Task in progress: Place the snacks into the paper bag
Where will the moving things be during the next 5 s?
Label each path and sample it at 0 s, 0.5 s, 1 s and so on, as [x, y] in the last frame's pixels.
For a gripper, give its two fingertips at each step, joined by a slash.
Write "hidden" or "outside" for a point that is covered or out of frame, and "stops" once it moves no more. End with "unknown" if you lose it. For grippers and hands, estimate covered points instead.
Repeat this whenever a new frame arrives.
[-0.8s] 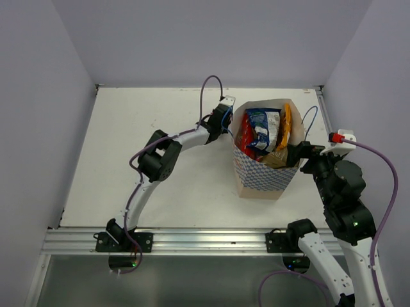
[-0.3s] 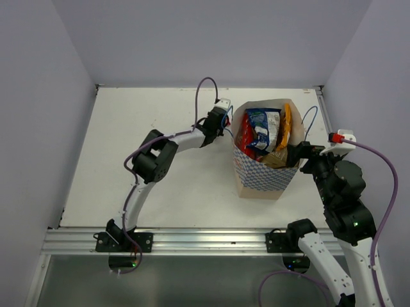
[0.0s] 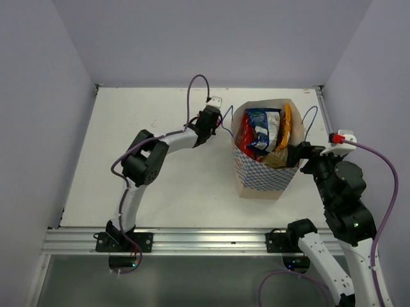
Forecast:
pink snack packet: [213, 119] [208, 98] [203, 78] [221, 79] [255, 99] [274, 128] [272, 147] stops
robot's left gripper: [208, 125]/[208, 125] [199, 101]/[199, 101] [191, 83]/[191, 83] [213, 82]/[213, 82] [247, 109]/[247, 109] [266, 135]/[266, 135] [265, 133]/[269, 142] [260, 124]/[271, 145] [248, 115]/[265, 133] [155, 96]/[187, 103] [92, 144]/[119, 135]
robot's right gripper: [290, 144]/[317, 146] [291, 145]/[318, 146] [291, 145]/[318, 146] [291, 145]/[318, 146] [291, 145]/[318, 147] [292, 145]/[320, 147] [293, 145]/[320, 147] [293, 145]/[320, 147] [296, 144]/[324, 147] [313, 146]/[343, 151] [329, 167]/[358, 176]

